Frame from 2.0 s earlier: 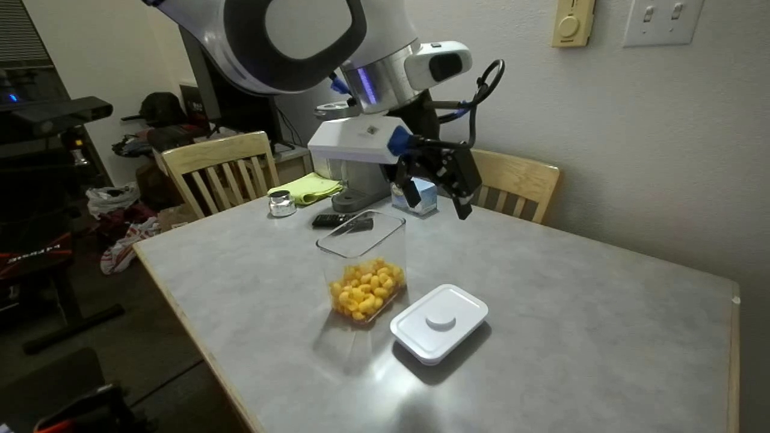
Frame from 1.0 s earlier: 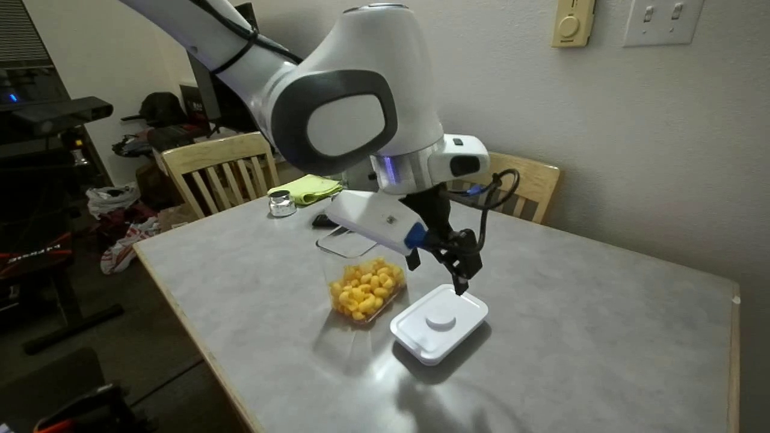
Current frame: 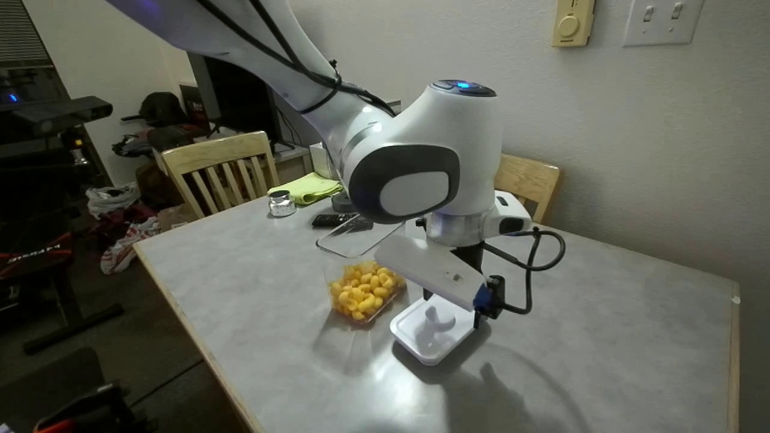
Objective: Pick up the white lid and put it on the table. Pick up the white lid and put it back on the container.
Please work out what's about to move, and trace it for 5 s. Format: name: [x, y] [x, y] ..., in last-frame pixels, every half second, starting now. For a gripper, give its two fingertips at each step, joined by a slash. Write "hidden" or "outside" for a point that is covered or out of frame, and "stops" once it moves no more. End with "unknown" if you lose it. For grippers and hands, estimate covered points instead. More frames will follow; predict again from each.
white lid: [439, 324] [440, 324] [442, 324] [444, 325] [450, 328] [454, 330] [454, 329] [454, 328] [455, 328] [455, 328] [453, 306]
gripper: [476, 325]/[429, 301] [474, 328]/[427, 307] [474, 322]/[427, 305] [480, 323]/[432, 308] [486, 329]/[440, 312] [478, 327]/[441, 305] [464, 336]/[440, 305] [456, 338]/[444, 308] [455, 334]/[449, 313] [456, 333]/[448, 313] [459, 318]/[445, 301]

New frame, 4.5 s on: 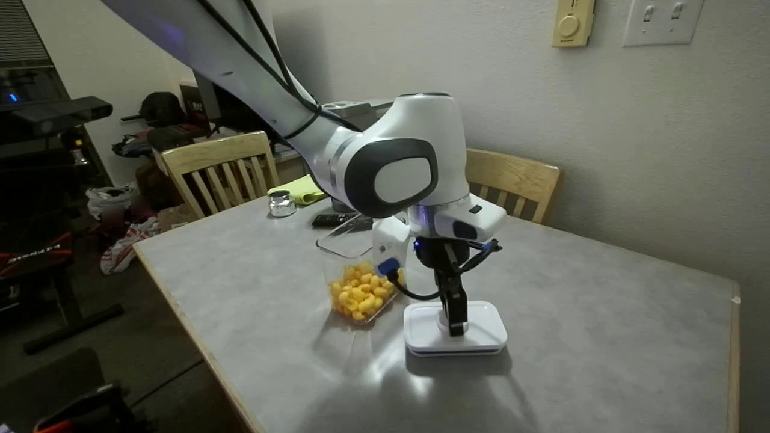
white lid: [455, 328] [453, 304] [451, 280] [449, 257] [446, 236] [440, 220] [423, 213] [403, 216] [386, 218] [376, 220] [367, 222]
gripper: [456, 333]/[448, 313] [460, 316]/[446, 299] [465, 286]/[446, 272] [461, 256]/[439, 246] [460, 233]/[434, 225] [457, 215]/[430, 210] [439, 208]/[412, 204] [418, 210]/[393, 206] [397, 216]/[373, 210] [390, 215]/[366, 210] [383, 217]/[359, 211]

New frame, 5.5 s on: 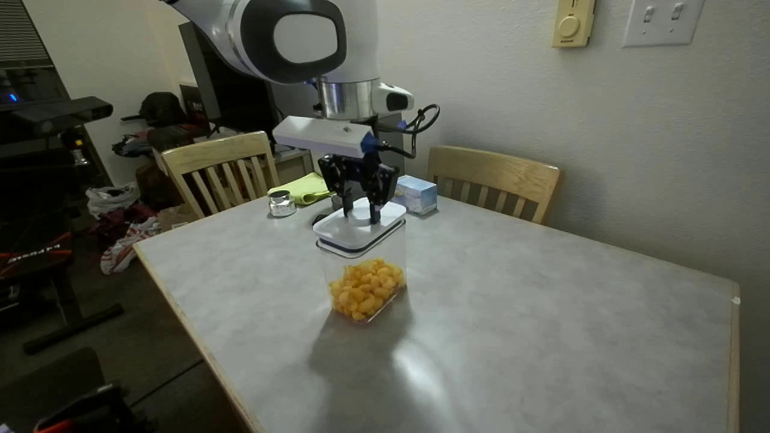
gripper: [375, 220]/[351, 214] [369, 224]/[346, 218] [369, 226]/[345, 220] [377, 221]/[340, 211] [383, 213]/[348, 205] [368, 218]/[356, 215] [352, 217]/[352, 217] [353, 216]/[353, 216] [353, 220]/[352, 220] [357, 226]/[357, 226] [363, 228]/[362, 228]

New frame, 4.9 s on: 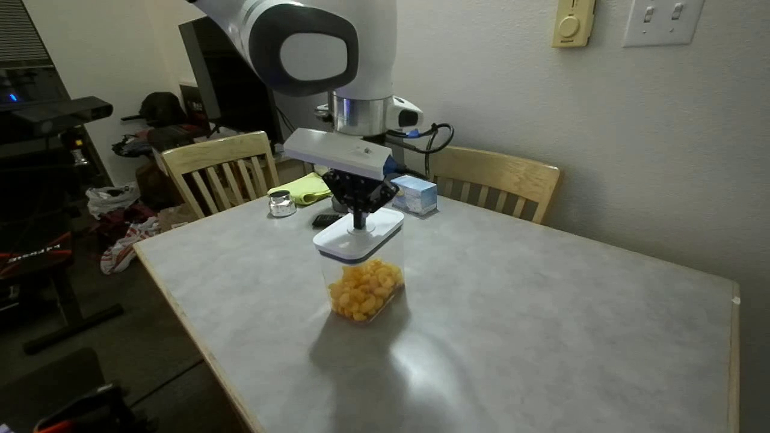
gripper: [361, 227]/[360, 226] [368, 229]/[367, 229] [368, 229]/[367, 229] [370, 229]/[369, 229] [371, 230]/[371, 230] [373, 221]/[372, 221] [375, 195]/[374, 194] [374, 177]/[373, 177] [380, 174]/[360, 174] [380, 174]/[360, 174] [387, 171]/[350, 170]

